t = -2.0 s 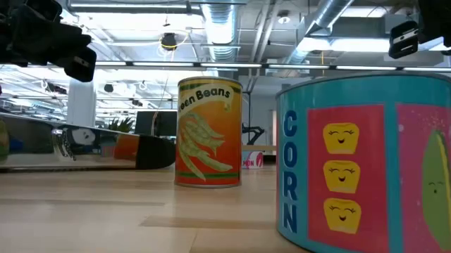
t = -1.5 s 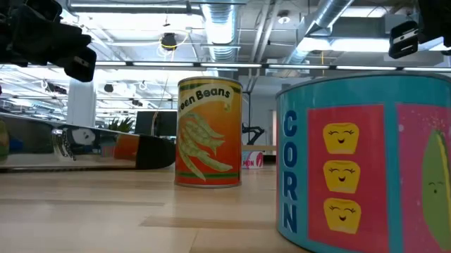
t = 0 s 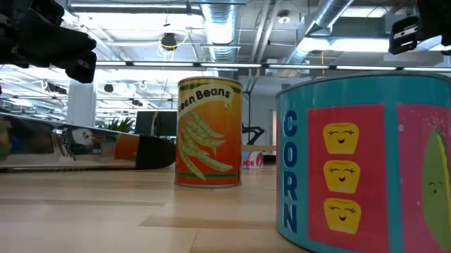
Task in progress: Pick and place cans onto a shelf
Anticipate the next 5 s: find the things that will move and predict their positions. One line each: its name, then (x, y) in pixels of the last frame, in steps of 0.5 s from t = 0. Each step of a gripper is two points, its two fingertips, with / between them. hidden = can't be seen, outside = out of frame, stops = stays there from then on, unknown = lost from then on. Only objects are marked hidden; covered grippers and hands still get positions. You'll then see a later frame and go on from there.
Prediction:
robot's left gripper: (93, 43)/(87, 39) (114, 58)/(112, 54) (109, 9)/(106, 4) outside (121, 11)/(118, 7) (110, 1)/outside (77, 2)/outside outside outside outside outside
robot's right gripper: outside (404, 1)/(393, 7) outside outside (368, 6)/(364, 11) (362, 24)/(359, 28) (371, 17)/(366, 22) (369, 47)/(363, 54) (371, 49)/(365, 56) (371, 50)/(365, 57) (369, 66)/(364, 71)

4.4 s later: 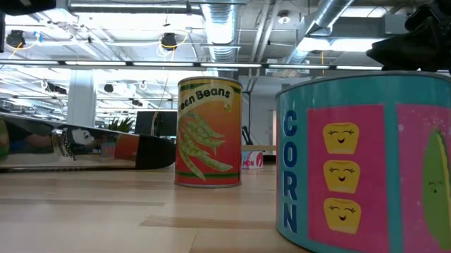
green can: hidden hidden hidden hidden hidden hidden hidden hidden hidden (1, 123) (54, 110)
robot's right gripper: (371, 50)/(365, 56) (370, 61)/(364, 67) (369, 75)/(364, 80) stops

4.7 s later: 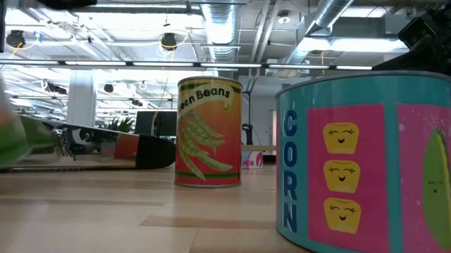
green can: (1, 123) (89, 101) (177, 79) (230, 65) hidden hidden hidden hidden hidden hidden hidden
robot's left gripper: outside outside (210, 30)/(210, 30) (232, 63)/(232, 63) (234, 92)/(234, 92) (230, 99)/(230, 99) (230, 107)/(230, 107) (226, 109)/(226, 108) (235, 88)/(235, 87) (251, 93)/(252, 91) (245, 97)/(248, 96)
robot's right gripper: (371, 74)/(365, 79) (371, 74)/(366, 79) (371, 74)/(366, 79) (371, 73)/(365, 79) (371, 73)/(365, 79) (371, 73)/(366, 80) (371, 75)/(366, 81) (378, 74)/(371, 80) (379, 74)/(372, 80) (379, 82)/(372, 88) (374, 72)/(368, 80)

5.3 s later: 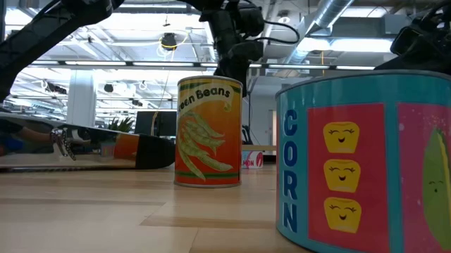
orange green beans can: (209, 132) (209, 132) (209, 132) (209, 132) (209, 132) (209, 132) (209, 132) (209, 132) (209, 132) (209, 132) (214, 111)
robot's left gripper: (243, 99)/(245, 97) (240, 114)/(242, 113) (234, 116)/(236, 116) (226, 119)/(227, 118) (223, 119)/(225, 118) (221, 88)/(221, 85) (204, 7)/(200, 0) (200, 59)/(195, 57) (209, 90)/(204, 86) (218, 100)/(212, 96) (206, 101)/(206, 101)
robot's right gripper: (372, 72)/(367, 80) (372, 71)/(367, 80) (372, 72)/(367, 80) (372, 72)/(367, 80) (373, 75)/(368, 84) (373, 78)/(369, 86) (384, 83)/(378, 91) (407, 76)/(398, 86) (420, 73)/(409, 83) stops

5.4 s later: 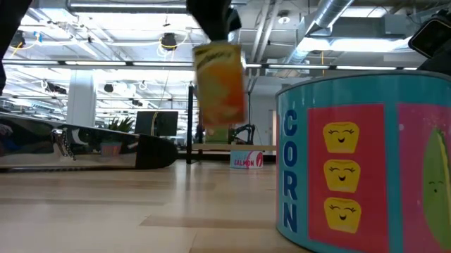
orange green beans can: (219, 84) (221, 89) (223, 94) (223, 119) (216, 123) stops
robot's left gripper: (224, 55)/(224, 55) (230, 49)/(230, 49) (220, 68)/(220, 68) (225, 99)/(225, 99) (215, 105)/(215, 105) (215, 109)/(216, 109) (222, 90)/(223, 89) (236, 63)/(236, 61) (211, 39)/(208, 36) (96, 131)/(91, 131) (157, 75)/(155, 73)
robot's right gripper: (420, 73)/(409, 83) (420, 73)/(408, 83) (416, 74)/(405, 83) (415, 74)/(404, 83) (415, 74)/(404, 83) (415, 73)/(405, 83) (415, 74)/(405, 83) (416, 88)/(407, 98) (411, 71)/(402, 82) (407, 69)/(399, 80) (377, 48)/(371, 58)

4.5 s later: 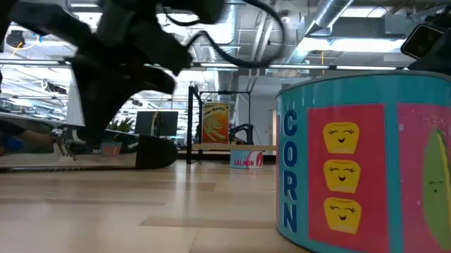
blue can with orange picture: hidden hidden hidden hidden hidden hidden hidden hidden (421, 18) (357, 51) (277, 92)
robot's left gripper: (96, 131)/(91, 131) (157, 75)/(155, 73) (162, 52)/(161, 51) stops
robot's right gripper: (407, 69)/(399, 80) (377, 48)/(371, 58) (419, 35)/(410, 46) outside outside outside outside outside outside outside (269, 75)/(269, 75)

